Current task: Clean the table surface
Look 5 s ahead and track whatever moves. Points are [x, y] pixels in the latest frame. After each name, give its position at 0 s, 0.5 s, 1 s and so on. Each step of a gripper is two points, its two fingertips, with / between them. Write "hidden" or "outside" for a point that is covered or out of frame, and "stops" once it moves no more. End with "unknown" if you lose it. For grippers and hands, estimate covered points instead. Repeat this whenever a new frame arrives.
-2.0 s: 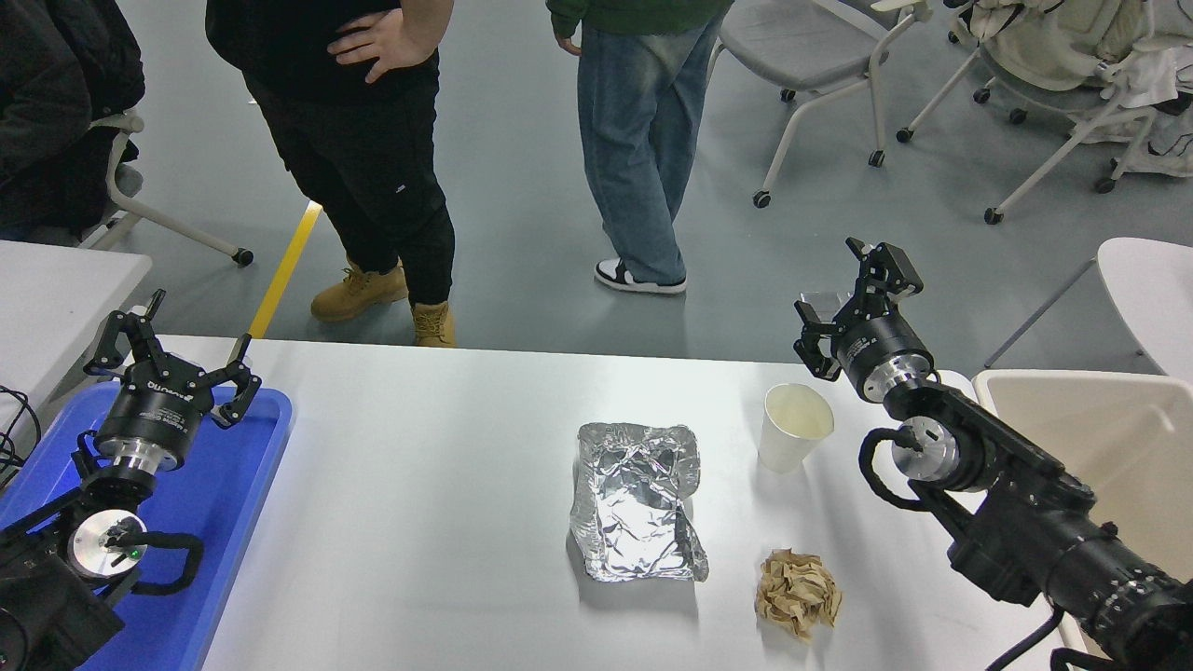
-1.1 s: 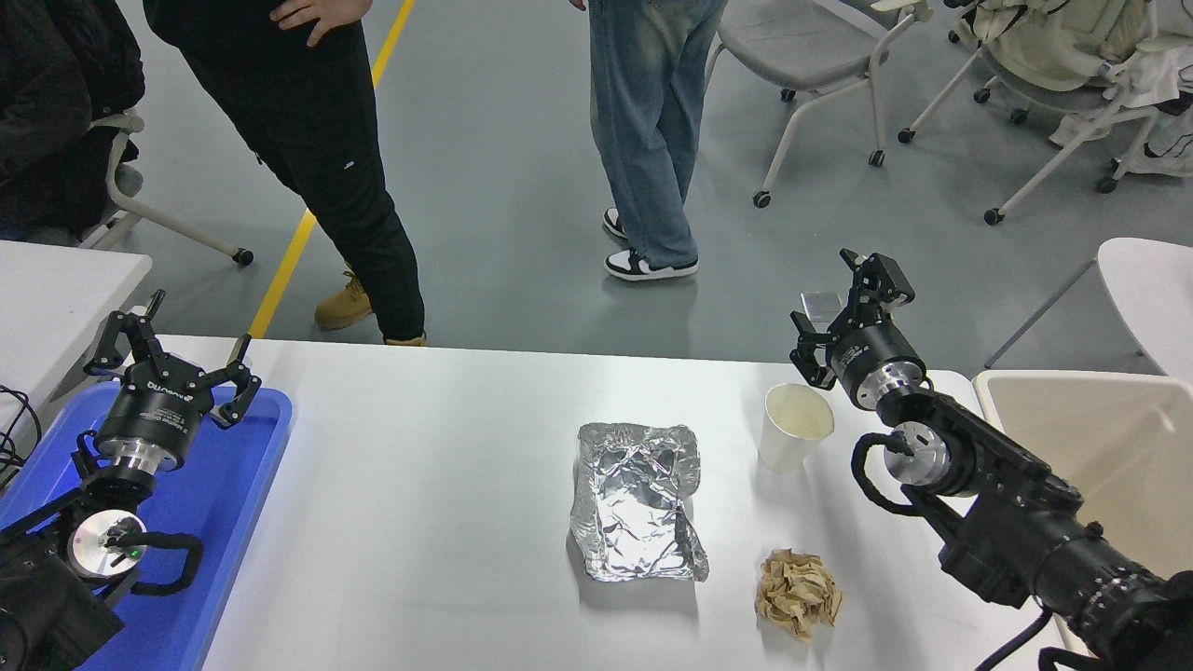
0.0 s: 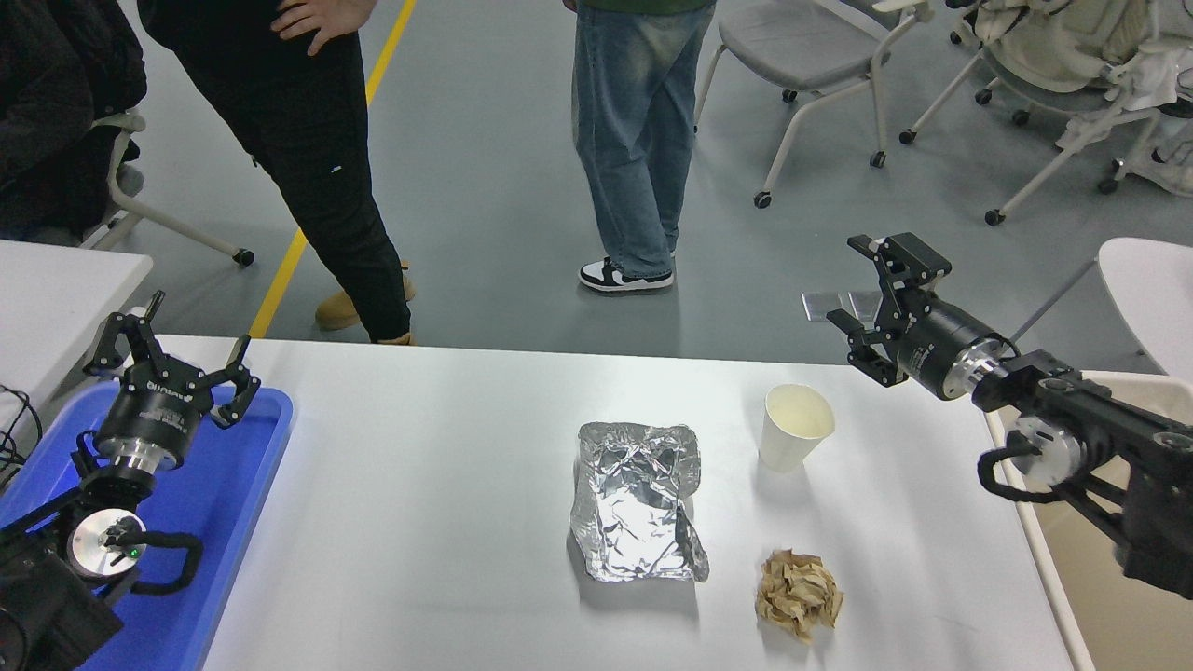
white paper cup: [794, 427] [794, 427] [794, 427] [794, 427] [794, 427] [793, 427] [794, 421] [836, 387] [939, 330] [1012, 297] [1075, 297]
robot's right gripper: [851, 237]/[833, 306] [831, 334]/[862, 386] [791, 394]/[847, 426] [794, 399]/[854, 425] [798, 417]/[859, 439] [803, 436]/[803, 436] [801, 434]/[801, 434] [838, 405]/[838, 405] [945, 344]/[945, 344] [1029, 309]/[1029, 309] [1062, 309]/[1062, 309]

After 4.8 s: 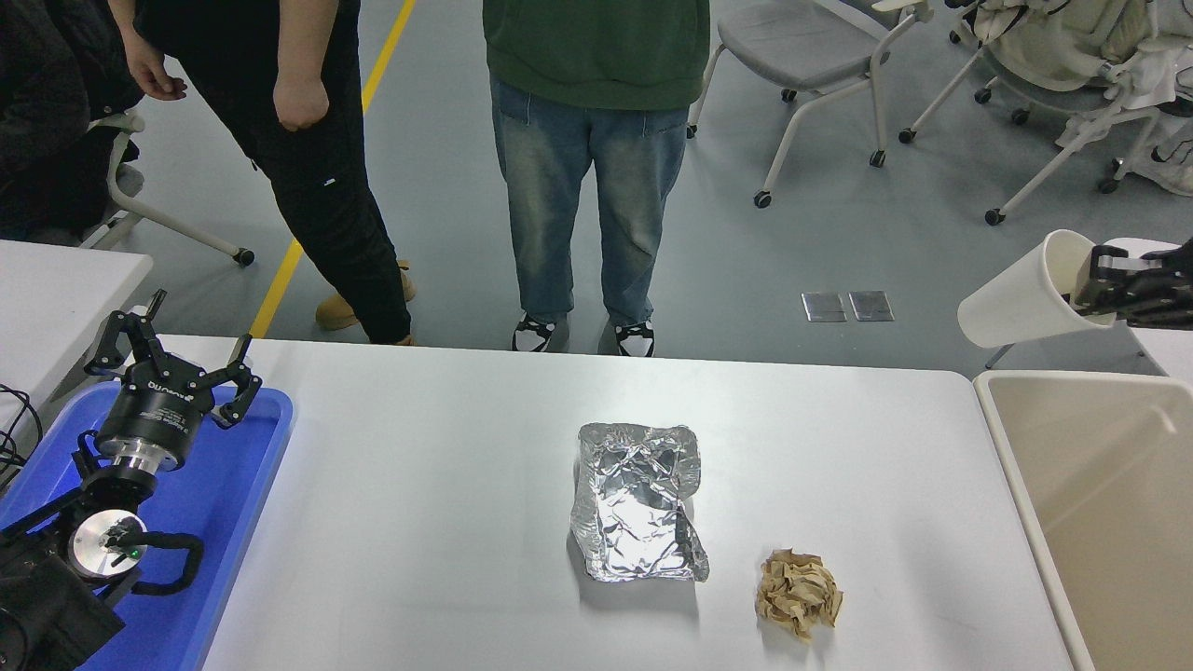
white paper cup: [1035, 291] [1132, 305] [1180, 387] [1173, 449] [1138, 466] hidden hidden hidden hidden hidden hidden
robot's right gripper: [1045, 307]/[1045, 307] [1134, 315]/[1134, 315] outside [1191, 473]/[1191, 473] [1133, 482]/[1133, 482] [1110, 453]/[1156, 521] [1159, 428]/outside outside [1157, 343]/[1164, 417] [1018, 301]/[986, 369] [907, 291]/[854, 347]

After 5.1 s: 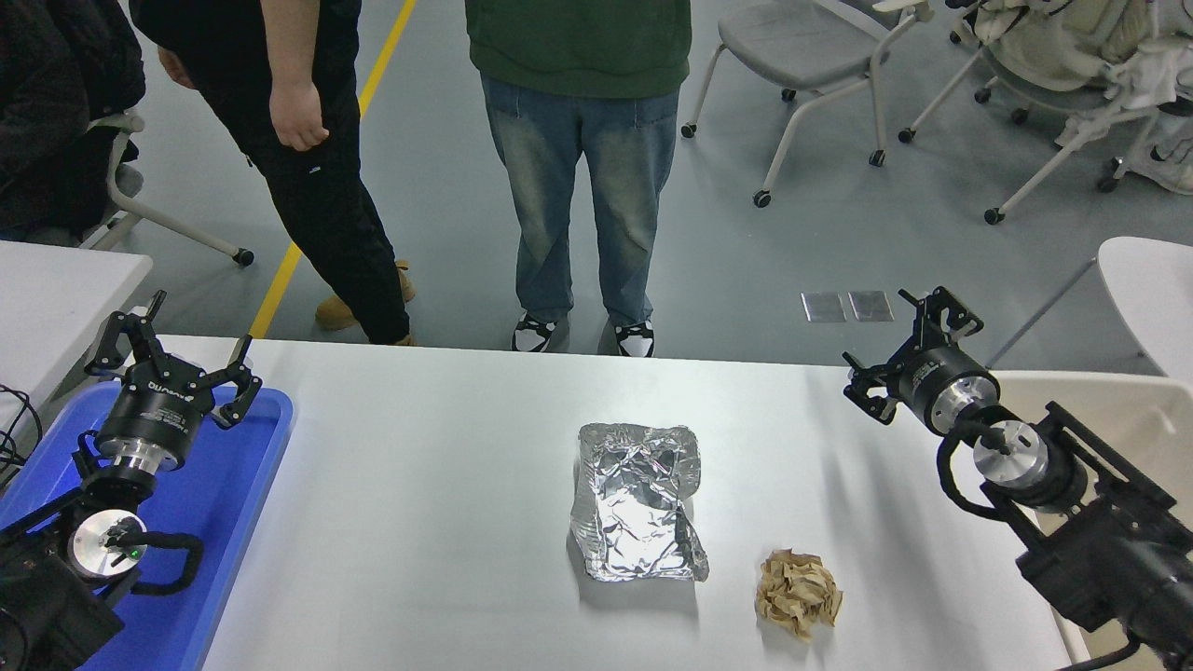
aluminum foil tray: [638, 503] [638, 503] [638, 503] [638, 503] [638, 503] [638, 503] [638, 503] [638, 503] [661, 508] [672, 486] [684, 457]
robot's right gripper: [895, 291]/[840, 345] [872, 293]/[815, 345] [897, 295]/[853, 357] [819, 354]/[836, 410] [755, 444]/[807, 454] [685, 484]/[740, 472] [656, 494]/[715, 477] [665, 520]/[725, 500] [700, 521]/[700, 521] [709, 513]/[709, 513] [716, 492]/[716, 492]

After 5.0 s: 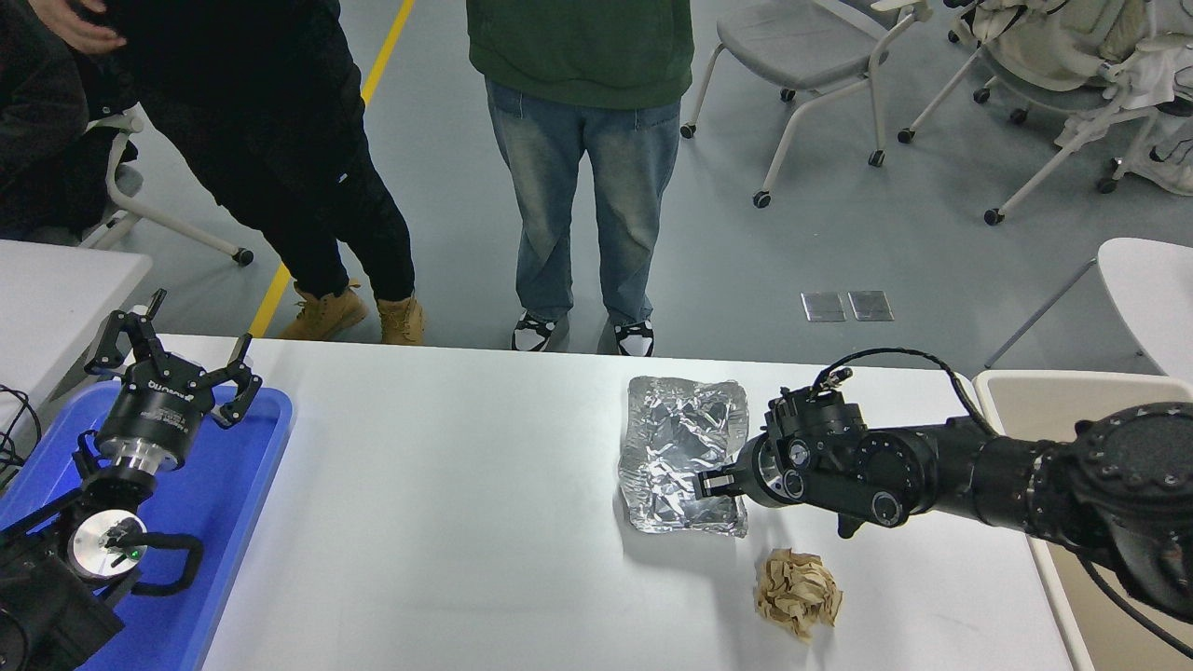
aluminum foil tray: [684, 457] [765, 400] [881, 322] [954, 274] [1048, 263] [1131, 300] [1148, 364] [1134, 442] [1111, 510] hidden hidden
robot's right gripper: [717, 492]/[717, 492] [791, 438]/[791, 438] [910, 369]/[910, 369] [986, 309]/[986, 309] [1079, 310]/[1079, 310] [1185, 362]/[1185, 362] [1177, 407]/[1177, 407] [1164, 489]/[1164, 489] [1123, 494]/outside [1163, 489]/outside outside

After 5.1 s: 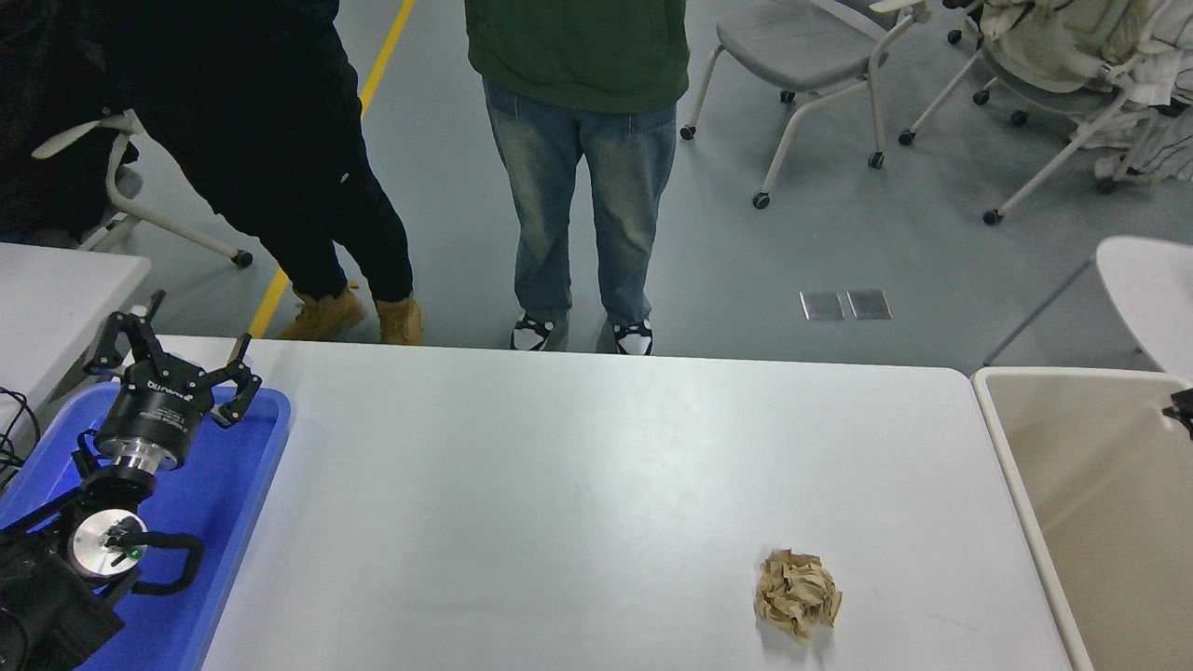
robot's right gripper: [1171, 405]/outside [993, 322]/[976, 391] [850, 315]/[808, 374] [810, 332]/[762, 387] [826, 335]/[773, 387] [809, 363]/[806, 427] [814, 459]/[864, 487] [828, 572]/[892, 571] [782, 596]/[844, 585] [751, 609]/[809, 596] [782, 600]/[782, 600]

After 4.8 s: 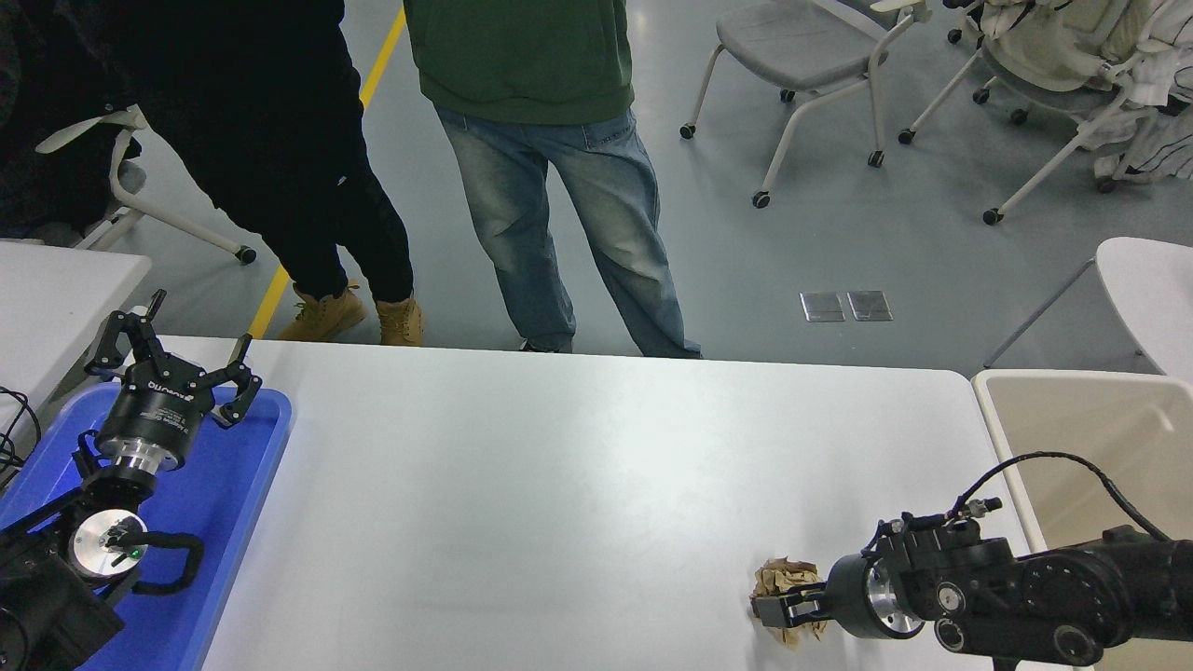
crumpled brown paper ball: [792, 598] [843, 556] [939, 478] [1051, 397] [1128, 341] [1172, 311] [1167, 343] [1133, 419] [1114, 459] hidden hidden
robot's right gripper: [767, 605]/[767, 605] [798, 586]/[798, 586] [899, 493]/[899, 493] [1027, 395]/[1027, 395] [1093, 348]/[1093, 348] outside [1166, 330]/[1166, 330] [1123, 411]/[1123, 411] [1071, 436]/[1141, 484] [1098, 425]/[1167, 478] [1113, 379]/[1158, 442]

